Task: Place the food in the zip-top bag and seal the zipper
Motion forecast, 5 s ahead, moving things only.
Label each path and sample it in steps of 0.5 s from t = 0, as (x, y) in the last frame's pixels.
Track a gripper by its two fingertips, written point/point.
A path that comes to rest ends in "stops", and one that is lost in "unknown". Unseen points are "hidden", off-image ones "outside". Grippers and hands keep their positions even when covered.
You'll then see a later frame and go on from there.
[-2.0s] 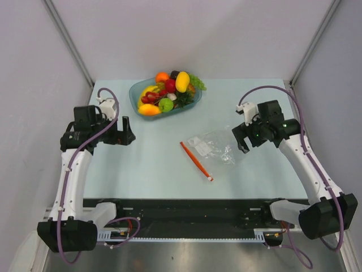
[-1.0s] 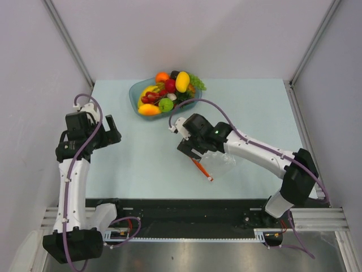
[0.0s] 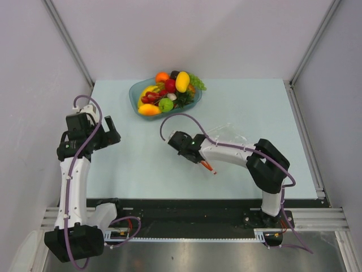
clear zip-top bag with red zipper: (217, 147) (215, 139) (212, 137) (214, 138) (215, 138) (215, 138) (215, 138) (212, 138) (205, 141) (204, 144) (206, 139)
orange mango: (149, 110) (149, 110) (149, 110) (149, 110) (150, 110) (150, 110) (148, 110) (147, 104) (188, 123) (187, 129) (200, 136)
left gripper: (119, 138)/(108, 117) (125, 127)/(113, 107) (134, 109)/(124, 90) (145, 111)/(139, 93) (149, 112)/(143, 94) (150, 112)/(145, 95) (144, 112)/(141, 95) (141, 108)/(139, 90) (179, 128)/(175, 107) (184, 131)/(183, 112) (190, 126)/(181, 104)
right gripper: (196, 161)/(192, 158) (211, 134)/(209, 131) (218, 128)/(215, 126) (219, 128)/(217, 125) (220, 128)/(217, 126) (221, 128)/(218, 125) (220, 128)/(217, 126) (216, 128)/(213, 125) (209, 131)/(207, 129) (206, 134)/(203, 131) (211, 123)/(208, 120)

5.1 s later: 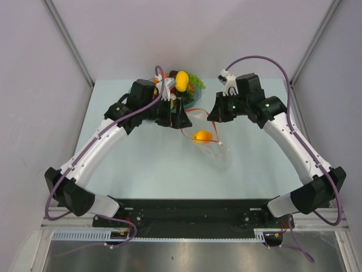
clear zip-top bag with red zipper: (206, 138) (203, 134) (200, 138) (200, 145) (203, 149) (210, 144) (212, 143) stops
orange mango: (203, 137) (199, 137) (209, 151) (197, 166) (207, 165) (210, 163) stops
left gripper: (191, 125)/(180, 102) (179, 140)/(168, 120) (189, 154)/(190, 130) (196, 146)/(195, 142) (194, 149)/(192, 143) (172, 109)/(165, 92) (172, 92)/(169, 81) (176, 92)/(177, 75) (177, 88)/(185, 77) (175, 85)/(187, 81) (176, 83)/(184, 75)
right gripper: (212, 121)/(209, 118) (210, 120)/(207, 117) (205, 125)/(203, 123) (217, 125)/(214, 122) (221, 130)/(218, 127) (224, 131)/(221, 128) (226, 130)/(224, 127) stops

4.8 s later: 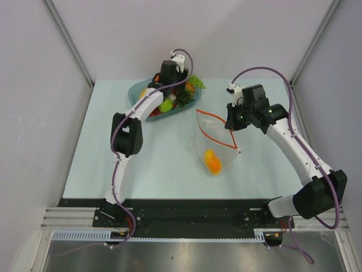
clear zip-top bag with red zipper: (215, 142) (214, 143) (207, 145) (200, 148) (198, 149) (200, 149) (202, 151) (202, 163) (201, 160) (201, 158) (203, 158)
orange mango: (213, 162) (212, 162) (209, 163) (207, 165) (209, 165) (211, 161) (210, 164) (207, 181) (209, 176) (211, 173) (211, 172)
yellow mango: hidden (177, 61) (182, 103) (183, 134) (193, 147) (195, 151) (196, 151) (197, 168) (201, 164) (204, 160) (205, 159)
left gripper: (175, 85)/(187, 81) (176, 78)/(177, 62) (178, 114)/(175, 94) (182, 141)/(183, 121) (179, 138)/(174, 117) (178, 159)/(179, 134) (188, 161)/(187, 146) (195, 161)/(194, 155) (195, 170)/(194, 159) (186, 130)/(180, 117) (181, 105)/(183, 94)
right gripper: (229, 129)/(226, 127) (227, 130)/(224, 127) (217, 132)/(214, 130) (209, 135)/(206, 133) (208, 136)/(205, 134) (206, 137)/(203, 135) (207, 137)/(204, 134) (205, 141)/(202, 139) (206, 140)/(204, 138) (212, 141)/(209, 138) (217, 142)/(214, 140)

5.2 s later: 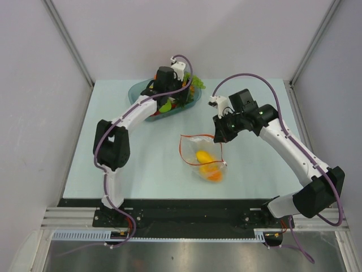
clear zip-top bag with red zipper: (204, 158) (205, 157) (205, 156) (205, 156) (205, 156) (205, 156) (205, 156) (203, 158) (202, 159) (203, 161) (209, 163)
orange mango: (211, 172) (211, 172) (211, 172) (211, 172) (211, 172) (211, 172) (211, 172) (211, 173) (211, 174) (212, 174) (221, 168)
yellow mango: (206, 158) (206, 158) (206, 158) (206, 158) (206, 158) (206, 158) (206, 158) (206, 159) (206, 160) (209, 161) (216, 159)
toy pineapple: (185, 94) (185, 94) (185, 93) (185, 89) (185, 82) (184, 74) (181, 104) (178, 143) (190, 150) (201, 158) (215, 164)
bunch of green grapes: (193, 80) (193, 80) (194, 81) (195, 81) (195, 81) (191, 93) (186, 101) stops
left gripper: (180, 104)/(189, 95) (179, 105)/(189, 99) (179, 103)/(187, 100) (176, 99)/(184, 95) (174, 91)/(180, 86) (171, 87)/(174, 79) (164, 113)/(164, 106) (162, 147)/(162, 140) (179, 152)/(179, 146) (191, 157)/(192, 151) (203, 163)/(204, 156)
right gripper: (218, 142)/(215, 140) (220, 142)/(217, 140) (220, 141)/(217, 139) (219, 141)/(216, 139) (219, 141)/(216, 139) (218, 140)/(215, 138) (216, 140)/(213, 138) (211, 144)/(208, 142) (209, 146)/(206, 144) stops

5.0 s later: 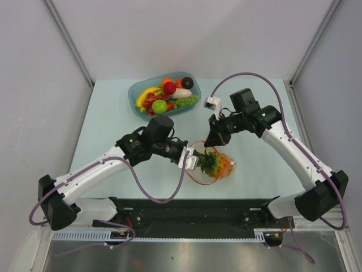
clear zip-top bag with red zipper: (209, 163) (208, 159) (205, 158) (204, 158) (204, 159) (201, 164) (198, 170) (197, 170) stops
orange mango: (221, 168) (217, 167) (215, 166) (214, 166) (213, 168) (206, 185) (200, 192) stops
yellow mango: (216, 159) (212, 155) (208, 155) (206, 155) (205, 158) (194, 176) (183, 182) (183, 182) stops
toy pineapple: (215, 164) (212, 163) (207, 162) (204, 162) (204, 160) (203, 165) (196, 174) stops
left gripper: (204, 163)/(205, 156) (202, 170)/(205, 143) (189, 174)/(193, 155) (187, 179)/(191, 168) (194, 174)/(195, 169) (195, 173)/(196, 168) (192, 171)/(194, 164) (182, 150)/(184, 141) (171, 129)/(175, 117) (160, 107)/(165, 94) (153, 95)/(160, 82)

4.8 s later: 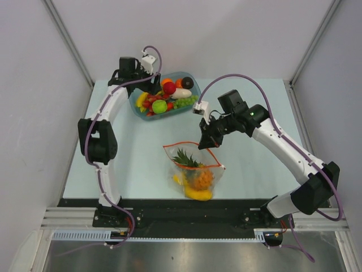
round green cabbage: (159, 107) (160, 107) (160, 107) (160, 107) (161, 107) (161, 107) (161, 107) (161, 107) (159, 104) (146, 104) (169, 136)
left gripper: (153, 94)/(159, 79) (152, 98)/(160, 85) (152, 101)/(160, 92) (151, 105)/(160, 98) (151, 109)/(161, 104) (152, 107)/(162, 104) (155, 108)/(167, 106) (157, 110)/(170, 109) (153, 107)/(166, 105) (144, 109)/(155, 104) (167, 144)/(173, 130)

